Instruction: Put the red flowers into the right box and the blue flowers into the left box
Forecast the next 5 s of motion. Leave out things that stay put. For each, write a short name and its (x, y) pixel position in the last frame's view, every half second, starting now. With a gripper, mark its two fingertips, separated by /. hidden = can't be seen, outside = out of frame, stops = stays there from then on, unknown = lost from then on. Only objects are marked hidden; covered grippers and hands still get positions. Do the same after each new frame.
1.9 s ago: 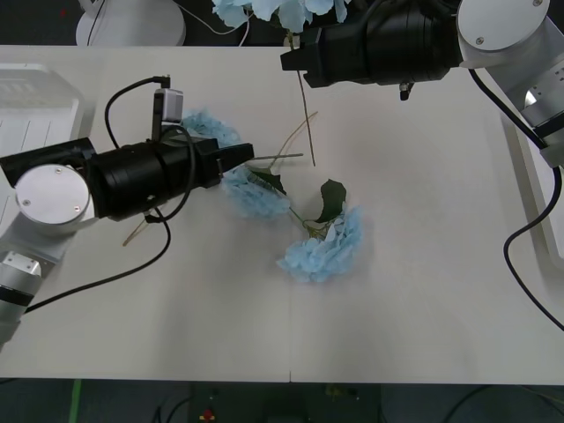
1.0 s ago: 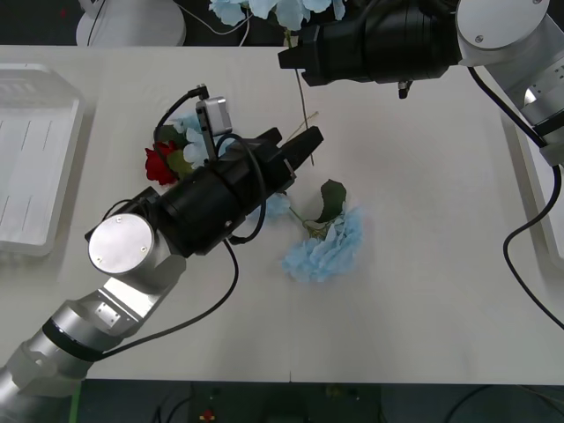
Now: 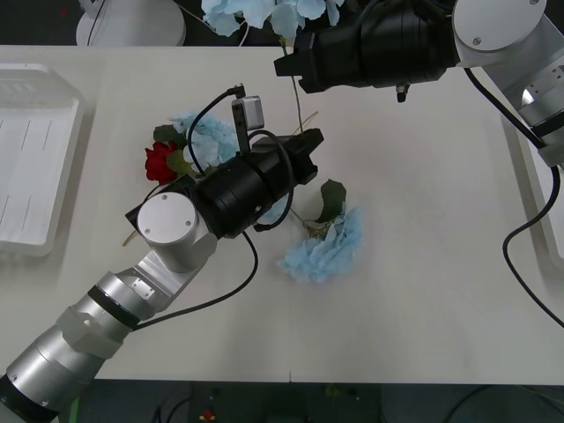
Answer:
blue hydrangea flower: (279, 47) (270, 51) (244, 40) (109, 37) hidden hidden hidden (3, 141) hidden hidden hidden
robot's left gripper: (319, 132)/(317, 132) (317, 132)/(317, 132) (282, 127)/(282, 127) (132, 114)/(131, 114) outside outside outside (32, 154)/outside (104, 128)/(63, 132) (191, 151)/(147, 161) (203, 161)/(158, 155)
robot's right gripper: (277, 64)/(277, 64) (274, 66)/(282, 63) (264, 70)/(292, 60) (269, 54)/(302, 76) (307, 96)/(327, 146) (348, 106)/(331, 150) (336, 166)/(318, 204) (318, 181)/(299, 216) (316, 190)/(296, 222) (322, 200)/(305, 233) (324, 207)/(307, 240)

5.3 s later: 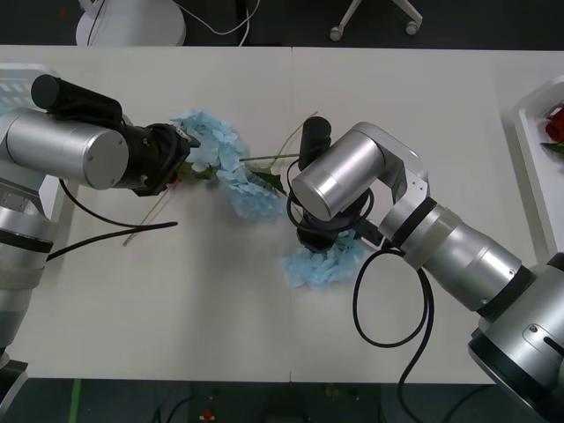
blue hydrangea flower: (319, 239) (326, 247) (351, 266) (381, 274) (382, 274) (382, 274) (381, 274) (381, 274) (381, 273) (401, 244) (414, 160)
red rose: (207, 161) (207, 161) (206, 162) (203, 163) (215, 156) (243, 132) (240, 127) (228, 126) (217, 125) stops
blue hydrangea flower: (192, 160) (192, 160) (193, 161) (193, 161) (203, 158) (237, 148) (244, 146) stops
robot's left gripper: (195, 144)/(167, 182) (201, 138)/(184, 179) (190, 143)/(175, 184) (174, 161)/(169, 175) (185, 141)/(181, 154) (200, 94)/(195, 108) (169, 90)/(157, 96) (155, 75)/(125, 90) (169, 92)/(143, 121) (189, 126)/(159, 151) (219, 118)/(188, 143)
robot's right gripper: (326, 214)/(310, 245) (326, 240)/(326, 240) (350, 264)/(350, 264) (387, 247)/(384, 262) (383, 211)/(369, 248) (361, 220)/(346, 256) (359, 237)/(345, 272) (354, 247)/(345, 269) (351, 260)/(351, 261) (370, 249)/(370, 249) (409, 173)/(409, 174)

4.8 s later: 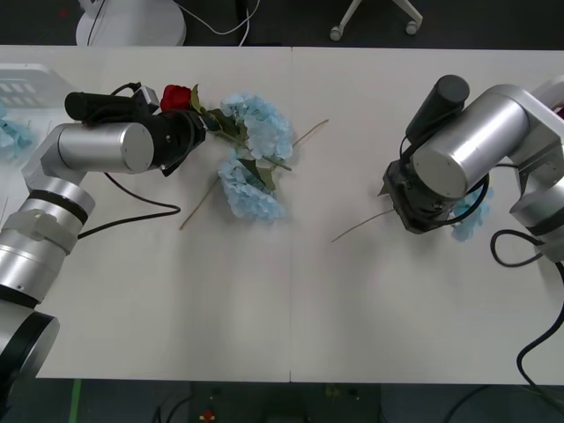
blue hydrangea flower: (423, 207) (401, 90) (353, 56) (316, 50) (302, 53) (304, 60) (316, 88) (321, 95) (304, 98) (282, 95) (280, 93)
red rose: (215, 125) (215, 125) (211, 127) (203, 125) (193, 105) (176, 115) (204, 164) stops
robot's left gripper: (211, 124)/(181, 149) (221, 114)/(192, 140) (215, 132)/(205, 139) (212, 136)/(212, 136) (192, 92)/(191, 93) (174, 94)/(165, 104) (191, 96)/(161, 126) (207, 153)/(188, 157) (253, 182)/(231, 171) (302, 189)/(273, 182) (279, 171)/(273, 171)
robot's right gripper: (397, 210)/(398, 210) (387, 119)/(388, 119) (341, 86)/(342, 86) (300, 80)/(300, 80) (289, 80)/(289, 80) (287, 82)/(288, 82) (313, 129)/(313, 129) (314, 133)/(314, 133) (297, 134)/(297, 134) (274, 132)/(274, 132) (272, 131)/(272, 131)

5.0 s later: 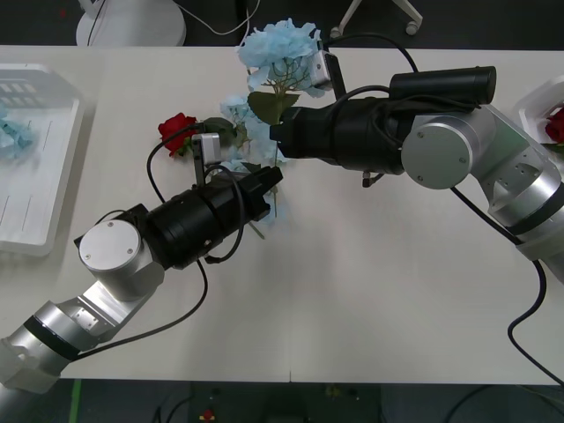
blue hydrangea flower: (280, 93) (285, 95) (289, 98) (242, 74) (116, 67) (27, 76) (1, 105) (2, 118) (9, 122) (20, 127) (24, 130)
robot's left gripper: (279, 171)/(273, 171) (277, 170)/(276, 170) (277, 168)/(276, 168) (213, 107)/(212, 107) (75, 91)/(74, 91) outside outside outside (38, 130)/(8, 136) (178, 152)/(141, 164) (200, 148)/(163, 172)
robot's right gripper: (272, 131)/(272, 131) (268, 129)/(275, 130) (250, 124)/(289, 127) (266, 119)/(305, 121) (306, 114)/(345, 108) (396, 124)/(420, 99) (417, 160)/(424, 111) (416, 167)/(419, 115) stops

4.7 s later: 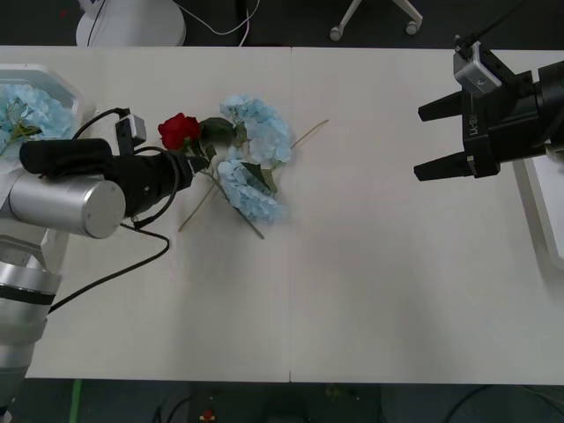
red rose: (204, 164) (204, 164) (204, 164) (210, 161) (206, 148) (222, 135) (267, 126) (317, 119) stops
robot's left gripper: (201, 163)/(164, 181) (199, 140)/(161, 162) (204, 157)/(173, 171) (191, 164)/(191, 164) (207, 127)/(206, 127) (219, 137)/(219, 137) (286, 117)/(285, 118) (318, 99)/(318, 99) stops
robot's right gripper: (416, 167)/(420, 116) (416, 168)/(420, 116) (416, 168)/(420, 116) (416, 168)/(420, 116) (417, 168)/(420, 117) (417, 168)/(420, 117) (418, 185)/(421, 137) (426, 190)/(427, 163) (411, 209)/(412, 185) (355, 223)/(364, 202) (349, 220)/(353, 216)

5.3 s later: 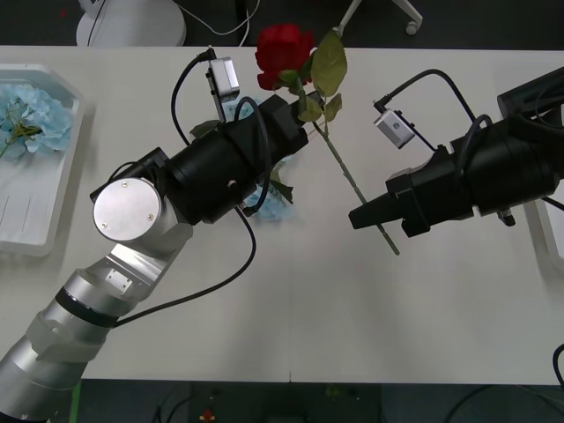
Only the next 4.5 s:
red rose: (318, 117) (316, 118) (411, 96) hidden hidden hidden hidden hidden hidden hidden
blue hydrangea flower: (270, 178) (270, 178) (270, 178) (270, 178) (270, 178) (270, 178) (283, 181) stops
robot's left gripper: (318, 95)/(317, 96) (301, 83)/(282, 103) (162, 112)/(158, 130) (154, 135)/(118, 128) (200, 146)/(160, 130) (228, 159)/(191, 141) (244, 167)/(211, 149) (233, 162)/(220, 154) (227, 158)/(226, 157) (209, 134)/(209, 134)
robot's right gripper: (351, 219)/(351, 218) (351, 219)/(351, 219) (400, 191)/(400, 191) outside outside outside outside outside (562, 157)/outside (501, 160)/(510, 114)

